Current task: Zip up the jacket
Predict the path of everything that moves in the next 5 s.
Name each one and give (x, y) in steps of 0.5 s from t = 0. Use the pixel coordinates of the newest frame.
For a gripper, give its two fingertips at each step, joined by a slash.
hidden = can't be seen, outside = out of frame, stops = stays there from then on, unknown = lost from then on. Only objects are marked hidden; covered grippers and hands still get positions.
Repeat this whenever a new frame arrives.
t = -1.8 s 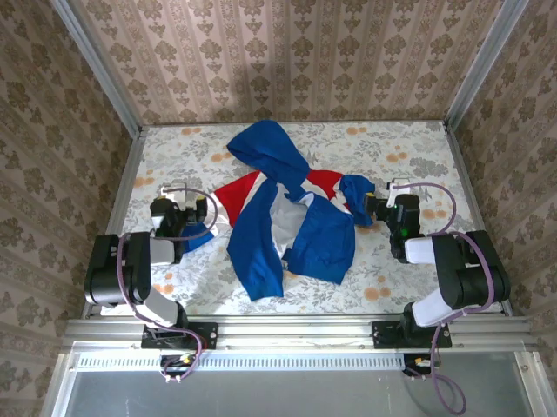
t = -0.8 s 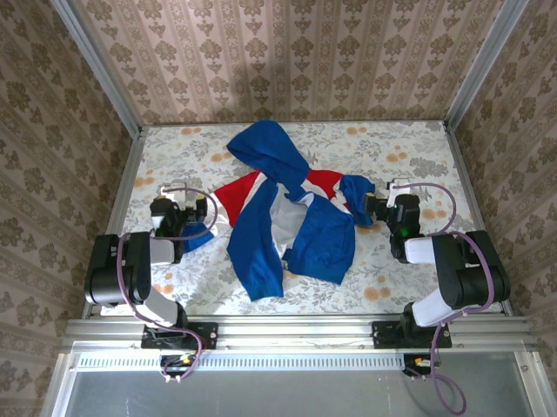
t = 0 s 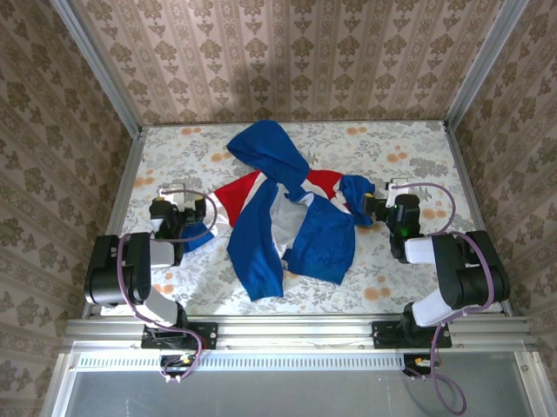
blue, red and white hooded jacket: (275, 211) (275, 211) (275, 211) (275, 209) (277, 199) (277, 194) stops
robot's left gripper: (168, 197)/(198, 197) (162, 182)/(193, 182) (210, 199)/(231, 201) (246, 247)/(257, 247) (248, 226)/(255, 226) (239, 214)/(246, 213) (219, 214)/(231, 213) (242, 259)/(255, 261) (245, 261)/(263, 265) (246, 255)/(246, 255) (240, 249)/(240, 249)
robot's right gripper: (370, 194)/(400, 193) (370, 184)/(401, 184) (336, 206)/(356, 204) (307, 239)/(316, 237) (302, 231)/(307, 230) (301, 225)/(305, 224) (296, 228)/(303, 227) (287, 243)/(293, 242) stops

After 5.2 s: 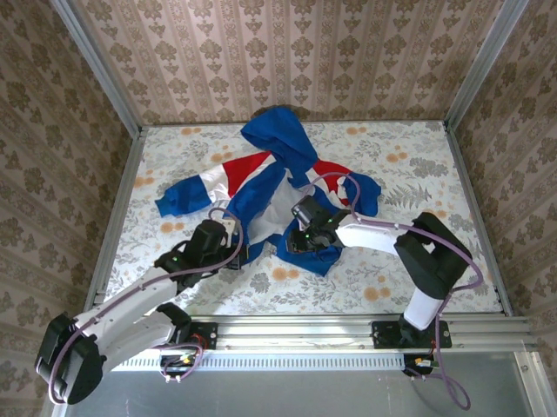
robot's left gripper: (245, 250)/(245, 250) (253, 253)/(253, 253) (257, 253)/(258, 253) (260, 254)/(260, 254) (264, 254)/(264, 254) (264, 254)/(264, 254) (258, 253)/(266, 256) (255, 258)/(261, 258) (248, 257)/(253, 256) (246, 256)/(251, 255) (241, 250)/(254, 249)
robot's right gripper: (291, 246)/(298, 245) (277, 234)/(293, 235) (268, 231)/(282, 235) (263, 228)/(276, 233) (250, 230)/(263, 236) (254, 236)/(257, 238) (260, 235)/(261, 235) (259, 238)/(268, 240) (261, 239)/(274, 241) (263, 243)/(269, 243) (269, 239)/(271, 239)

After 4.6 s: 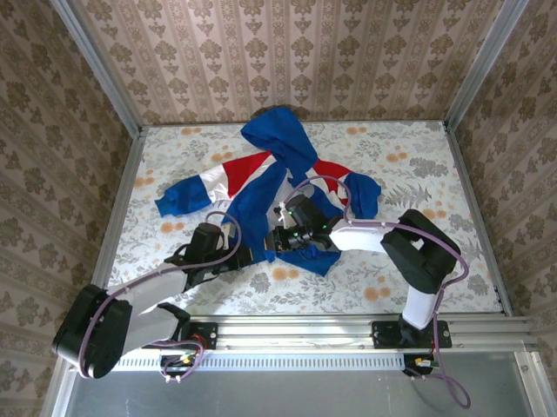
robot's left gripper: (245, 256)/(250, 255) (245, 251)/(258, 252) (260, 253)/(274, 256) (267, 253)/(279, 255) (271, 252)/(271, 252) (268, 252)/(268, 252) (267, 255)/(267, 255) (267, 255)/(267, 255) (258, 253)/(264, 252) (256, 256)/(263, 255) (264, 258)/(268, 257)
robot's right gripper: (265, 245)/(269, 245) (270, 240)/(272, 240) (274, 243)/(275, 243) (272, 243)/(273, 243) (266, 242)/(275, 243) (268, 240)/(280, 242) (267, 243)/(277, 244) (262, 243)/(271, 243) (265, 243)/(265, 243) (268, 243)/(269, 243) (272, 242)/(272, 242)

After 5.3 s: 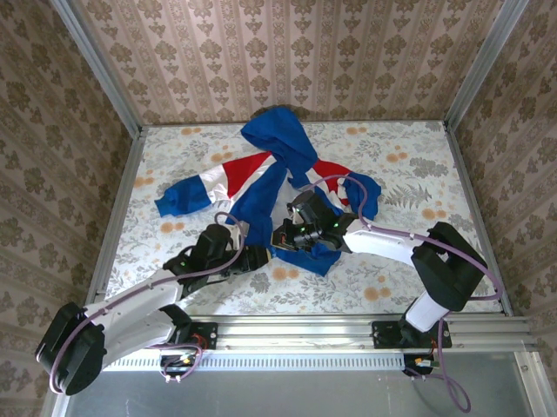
robot's left gripper: (262, 258)/(269, 256) (263, 257)/(269, 255) (261, 256)/(266, 253) (264, 253)/(268, 251) (263, 257)/(268, 254) (264, 256)/(268, 254) (266, 255)/(267, 255) (263, 254)/(263, 254) (257, 251)/(257, 250) stops
robot's right gripper: (273, 242)/(273, 242) (270, 241)/(271, 242) (270, 242)/(270, 242) (269, 244)/(270, 244) (268, 244)/(268, 244) (267, 243)/(268, 243) (267, 243)/(267, 243) (268, 244)/(277, 247) (282, 248)/(295, 251) (285, 250)/(293, 251) (302, 259)/(306, 259)

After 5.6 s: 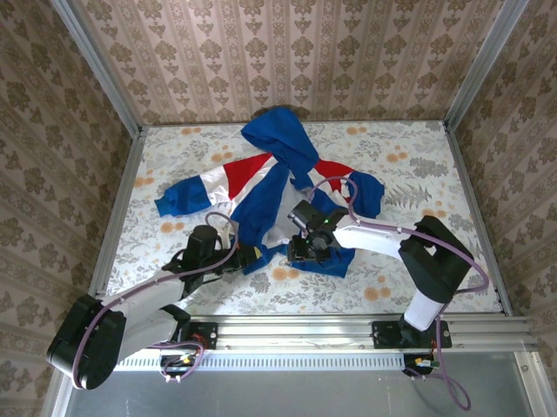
robot's left gripper: (258, 253)/(259, 253) (259, 254)/(259, 254) (261, 247)/(261, 247) (262, 235)/(262, 235) (265, 227)/(265, 227) (269, 234)/(270, 234) (274, 237)/(274, 237) (275, 236)/(275, 236) (274, 238)/(274, 238) (283, 255)/(283, 255) (290, 261)/(290, 262)
robot's right gripper: (293, 258)/(307, 258) (297, 262)/(297, 262) (293, 250)/(294, 249) (290, 241)/(291, 241) (291, 239)/(291, 239) (290, 238)/(290, 238) (290, 239)/(290, 239) (289, 240)/(290, 239) (292, 238)/(292, 238) (305, 252)/(305, 251) (311, 257)/(315, 256)

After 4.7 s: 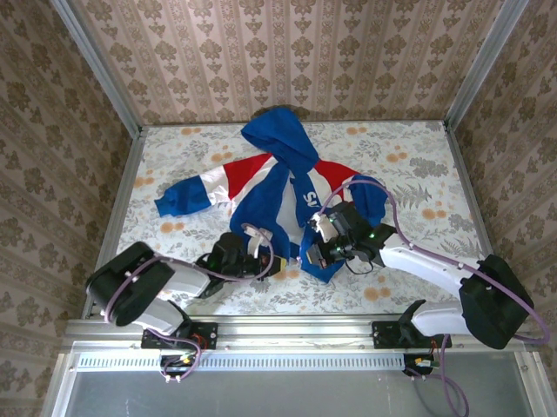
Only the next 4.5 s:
robot's left gripper: (285, 262)/(285, 262) (290, 261)/(290, 261) (291, 260)/(291, 260) (291, 261)/(291, 261) (292, 260)/(292, 260) (292, 260)/(292, 260) (288, 251)/(289, 251) (271, 238)/(271, 238) (263, 239)/(263, 239) (267, 234)/(267, 234)
robot's right gripper: (309, 256)/(309, 256) (310, 256)/(317, 255) (311, 254)/(323, 254) (297, 268)/(310, 268) (290, 272)/(303, 272) (295, 273)/(300, 273) (300, 262)/(300, 262) (296, 257)/(296, 257) (299, 255)/(299, 254) (293, 252)/(293, 252)

